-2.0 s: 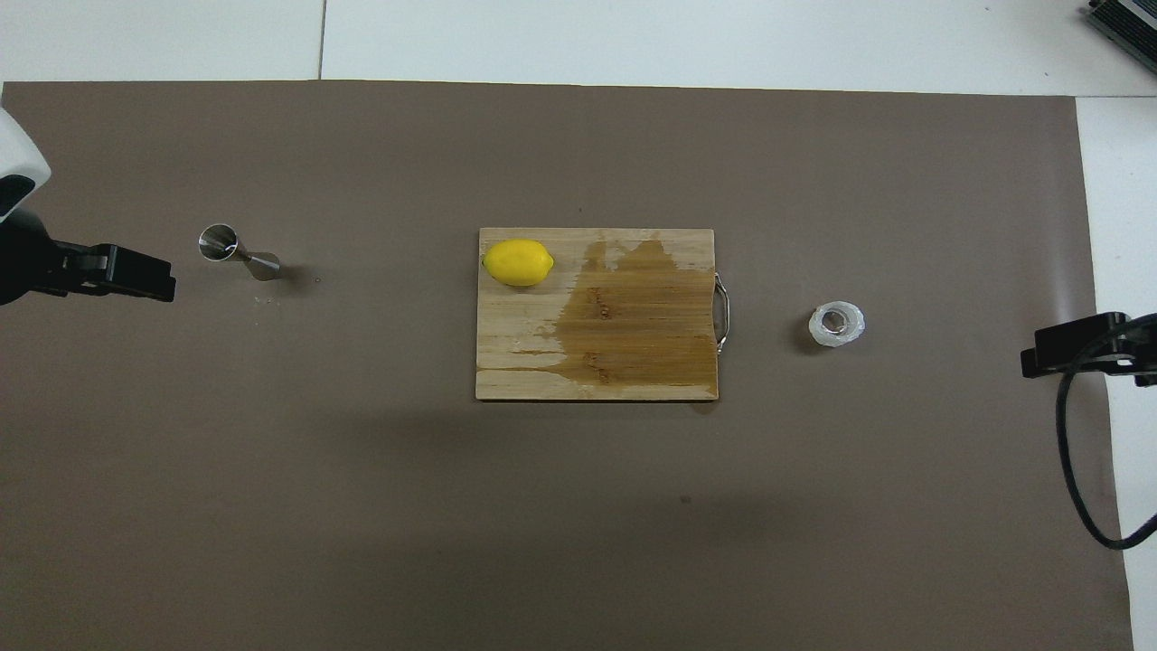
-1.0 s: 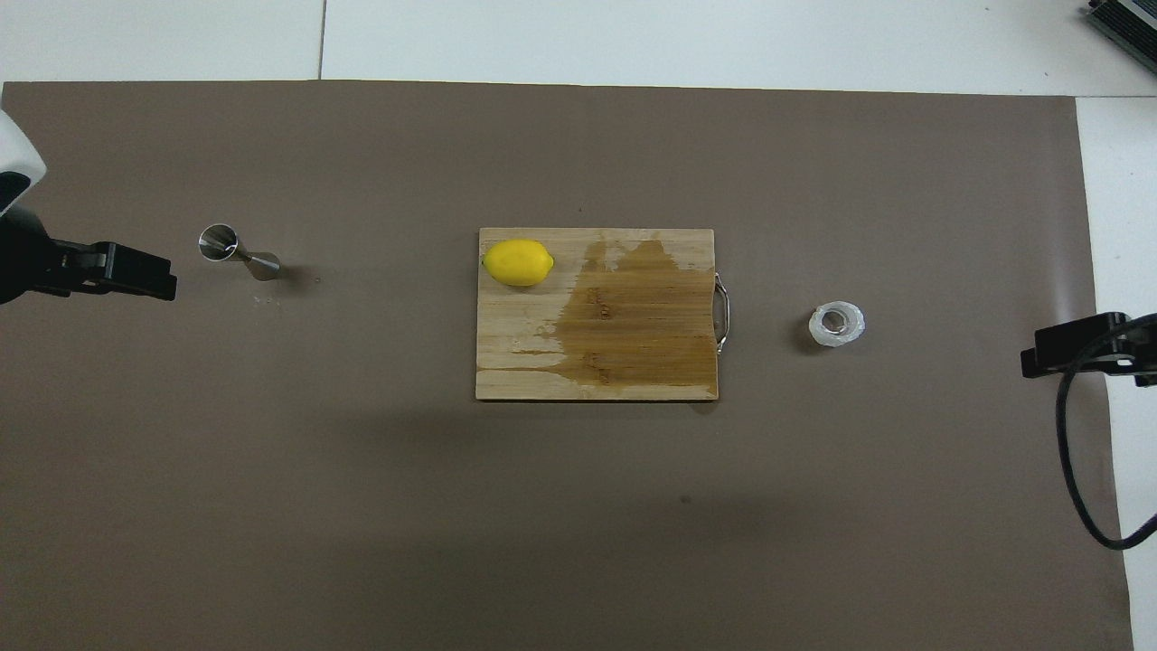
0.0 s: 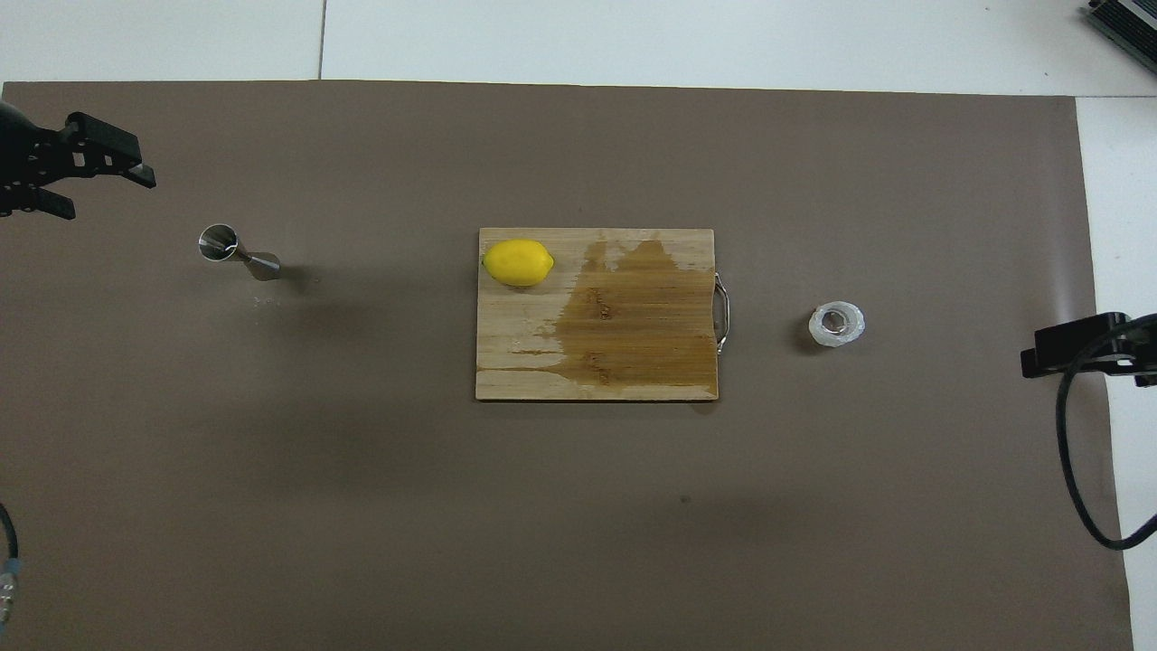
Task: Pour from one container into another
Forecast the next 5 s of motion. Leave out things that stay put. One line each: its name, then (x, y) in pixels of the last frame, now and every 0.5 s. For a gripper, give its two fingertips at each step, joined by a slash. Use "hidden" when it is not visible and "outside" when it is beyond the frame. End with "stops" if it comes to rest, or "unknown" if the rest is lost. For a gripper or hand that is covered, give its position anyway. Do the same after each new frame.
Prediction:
metal jigger: (237, 251) (237, 251) (237, 251) (237, 251) (237, 251) (237, 251) (237, 251) (235, 248) (234, 228) (282, 200) (397, 199)
robot's left gripper: (143, 178)/(68, 209) (139, 172)/(96, 235) (129, 163)/(117, 234) (143, 195)/(156, 260) (198, 235)/(221, 291) (228, 237)/(255, 291) (228, 229)/(258, 280) (243, 235)/(256, 254) (238, 222)/(247, 235) (293, 188)/(304, 202) (409, 184)/(420, 198)

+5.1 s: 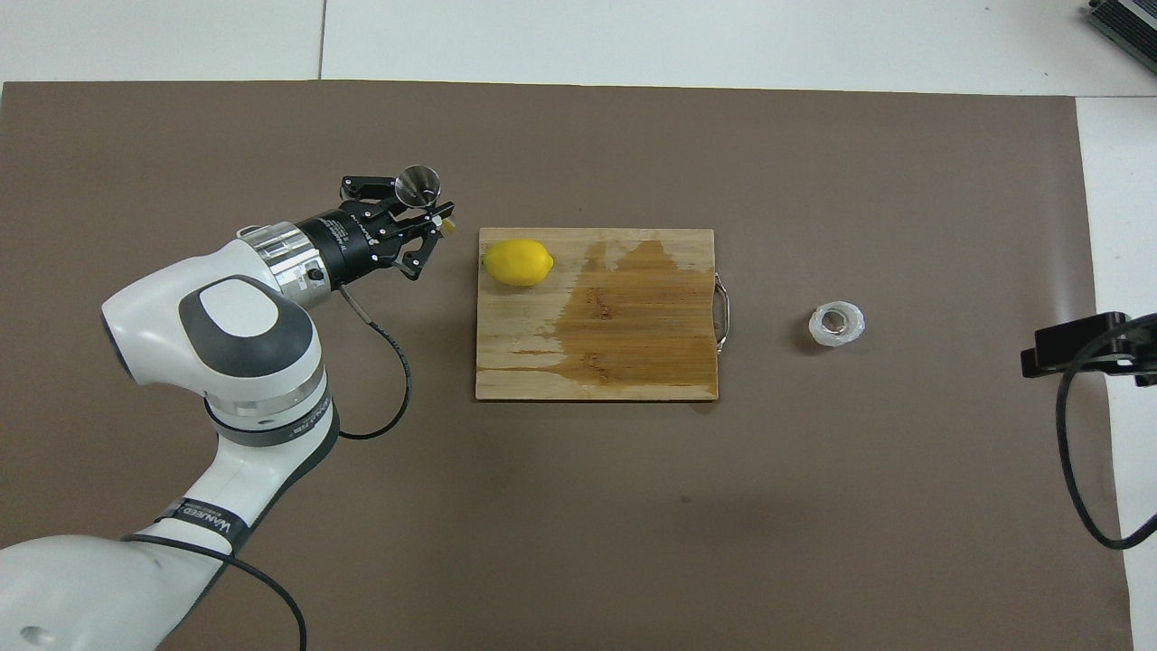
metal jigger: (427, 199) (506, 220) (561, 250) (590, 273) (601, 272) (611, 267) (616, 265) (617, 267) (617, 277) (616, 285) (618, 289)
robot's left gripper: (433, 188)/(445, 202) (527, 215)/(539, 228) (568, 245)/(580, 258) (592, 270)/(603, 282) (600, 267)/(610, 279) (606, 262)/(616, 274) (617, 263)/(626, 276) (618, 261)/(626, 275) (616, 269)/(623, 282) (617, 276)/(625, 288) (622, 283)/(629, 295)

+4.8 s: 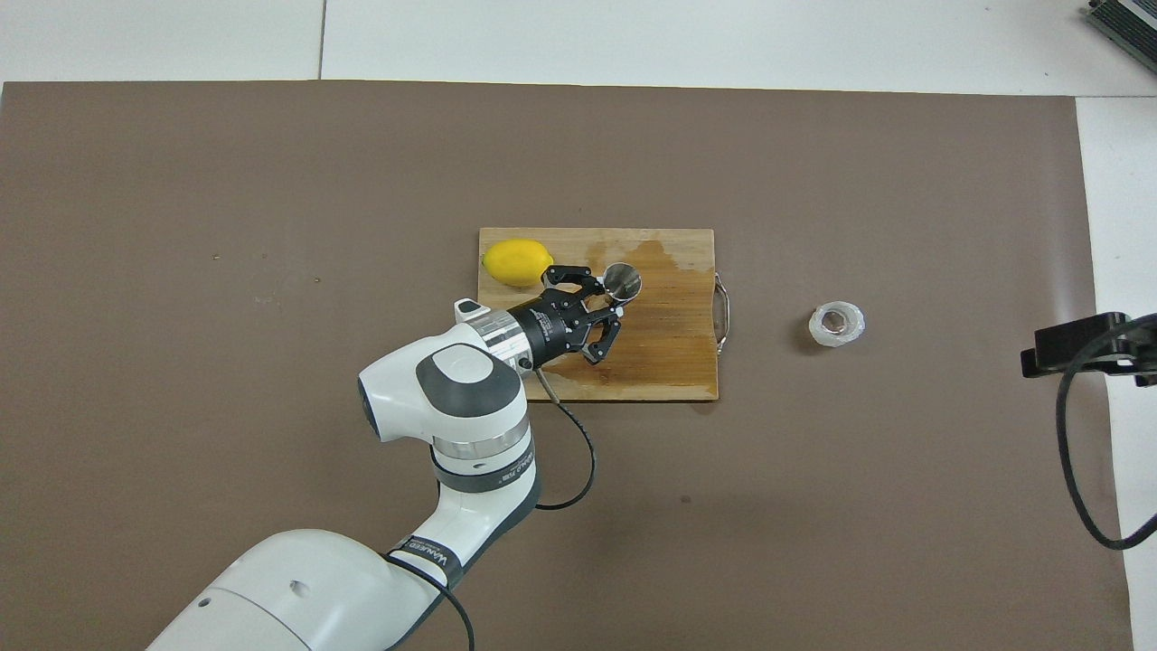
robot's left gripper: (620, 280)/(628, 292) (621, 283)/(629, 295) (618, 279)/(629, 298) (589, 259)/(622, 314) (565, 257)/(602, 314) (572, 256)/(590, 321) (541, 229)/(537, 294) (506, 217)/(461, 266) (359, 227)/(288, 250) (219, 280)/(129, 286) (132, 283)/(33, 282)
robot's right gripper: (1137, 373)/(1031, 365) (1137, 373)/(1031, 365) (1137, 373)/(1031, 365) (1137, 373)/(1031, 365) (1137, 373)/(1031, 365) (1142, 377)/(1036, 367) (1142, 371)/(1043, 389) (1071, 320)/(1022, 395) (978, 298)/(965, 379) (898, 297)/(902, 365) (851, 300)/(857, 363)

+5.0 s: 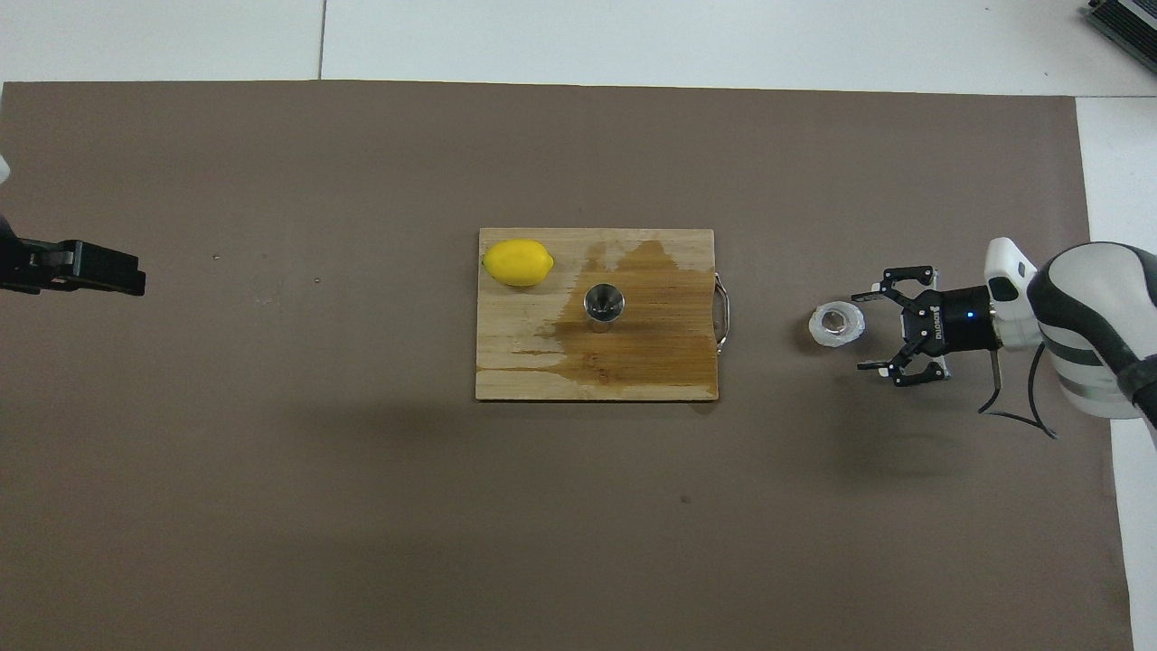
small clear glass: (835, 324) (835, 325) (814, 321) (743, 296) (684, 281) (648, 282) (630, 289) hidden hidden hidden hidden
robot's left gripper: (132, 282)/(33, 282) (142, 305)/(45, 303) stops
robot's right gripper: (852, 300)/(858, 363) (825, 302)/(832, 363) (806, 307)/(810, 340) (731, 277)/(732, 313) (679, 267)/(675, 305) (649, 268)/(642, 306) (643, 269)/(638, 308) (647, 265)/(646, 304) (640, 264)/(644, 303) (642, 263)/(645, 302) (634, 274)/(633, 313)

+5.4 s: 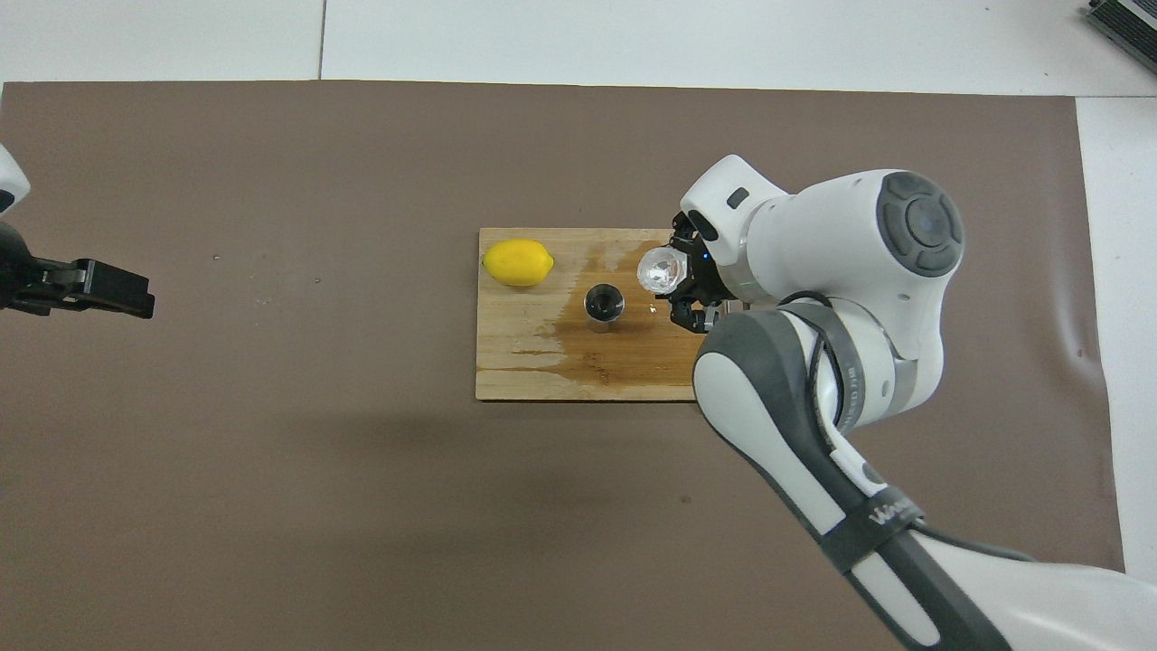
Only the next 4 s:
small clear glass: (663, 271) (737, 252) (796, 291) (823, 313) stops
robot's right gripper: (664, 252)/(663, 292) (730, 234)/(729, 272) (804, 273)/(802, 308) (806, 295)/(803, 332) (839, 270)/(834, 336) (853, 269)/(837, 335) (859, 268)/(814, 320) (928, 312)/(853, 334) (1062, 350)/(958, 355)

